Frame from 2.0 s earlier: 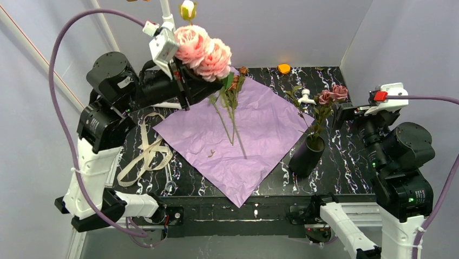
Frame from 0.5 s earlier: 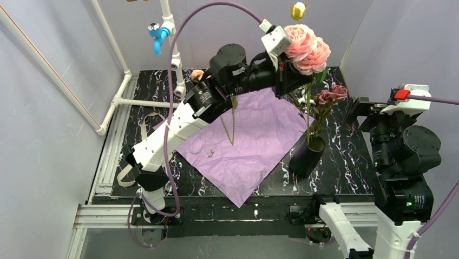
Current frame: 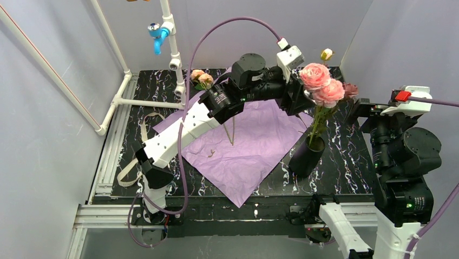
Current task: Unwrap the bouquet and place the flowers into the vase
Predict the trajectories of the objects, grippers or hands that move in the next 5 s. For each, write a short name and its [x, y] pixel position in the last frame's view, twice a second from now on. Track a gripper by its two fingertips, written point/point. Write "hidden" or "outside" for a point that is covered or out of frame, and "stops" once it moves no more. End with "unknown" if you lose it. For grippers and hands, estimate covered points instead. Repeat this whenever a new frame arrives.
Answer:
pink rose stem: [321, 90] [334, 82] stops
peach rose stem: [210, 94] [210, 94] [210, 94] [210, 94] [210, 94] [210, 94] [210, 95] [208, 98] [203, 120] [201, 136] [213, 124]
robot's left gripper: [307, 89]/[315, 103] [259, 76]/[271, 94] [222, 90]/[237, 100] [231, 98]/[241, 103] [211, 94]/[221, 96] [206, 98]/[217, 100] [216, 99]/[216, 99] [211, 97]/[211, 97] [200, 138]/[200, 138] [198, 145]/[200, 146] [207, 129]/[207, 129]
robot's right gripper: [353, 98]/[389, 101] [353, 98]/[388, 102] [351, 98]/[386, 102] [349, 97]/[384, 100] [349, 95]/[384, 98] [349, 93]/[383, 96] [350, 92]/[384, 96] [351, 94]/[385, 97] [349, 96]/[383, 99] stops

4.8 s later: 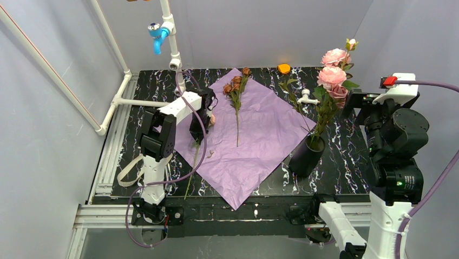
peach rose stem: [201, 138] [227, 107] [253, 76] [283, 60] [321, 77] [330, 85] [338, 105] [351, 129] stops
robot's left gripper: [199, 144]/[199, 144] [212, 117]/[212, 117] [238, 80]/[238, 80] [311, 109]/[311, 109] [325, 108]/[325, 108] [325, 115]/[325, 115] [320, 131]/[321, 135] [301, 133]/[307, 150] [249, 100]/[261, 113] [233, 96]/[247, 101] [230, 100]/[240, 105]
robot's right gripper: [349, 94]/[383, 97] [347, 94]/[381, 96] [350, 90]/[386, 92] [366, 92]/[405, 97] [370, 97]/[409, 104] [370, 97]/[408, 105] [369, 98]/[407, 106] [369, 98]/[408, 106] [369, 93]/[408, 101] [368, 86]/[405, 94] [369, 82]/[407, 90]

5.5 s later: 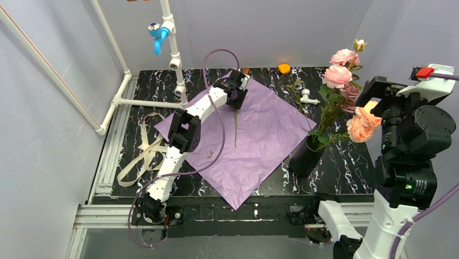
rust-brown rose stem: [237, 97] [234, 88] [219, 114] [224, 143] [224, 143] [224, 142] [224, 142] [225, 111] [227, 48] [256, 42] [315, 64]
robot's left gripper: [232, 103]/[237, 106] [230, 98]/[230, 98] [210, 134]/[211, 134] [209, 147]/[217, 151] [212, 148]/[221, 153] [218, 148]/[223, 151] [222, 147]/[222, 147] [224, 115]/[224, 115] [228, 54]/[228, 54] [277, 68]/[277, 68] [319, 91]/[319, 91]
robot's right gripper: [369, 81]/[407, 89] [368, 83]/[406, 90] [367, 84]/[404, 92] [365, 84]/[402, 92] [366, 84]/[403, 92] [366, 83]/[403, 91] [365, 84]/[402, 91] [366, 85]/[404, 92] [365, 83]/[403, 90] [372, 78]/[412, 84] [374, 76]/[415, 83]

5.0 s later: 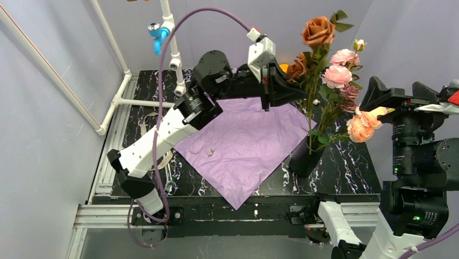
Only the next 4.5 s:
rust-brown rose stem: [314, 63] [325, 76] [331, 90] [329, 107] [326, 119] stops
robot's left gripper: [309, 92]/[309, 92] [322, 97]/[322, 97] [322, 100]/[322, 100] [316, 127]/[316, 128] [305, 128]/[308, 146] [282, 117]/[287, 141] [223, 109]/[238, 121] [198, 124]/[214, 133] [193, 129]/[210, 137] [193, 128]/[210, 136]
robot's right gripper: [374, 76]/[415, 83] [376, 77]/[417, 84] [375, 78]/[416, 85] [377, 78]/[418, 86] [377, 78]/[417, 86] [369, 70]/[410, 72] [340, 41]/[374, 34] [326, 33]/[353, 25] [326, 45]/[354, 37] [326, 54]/[355, 46]

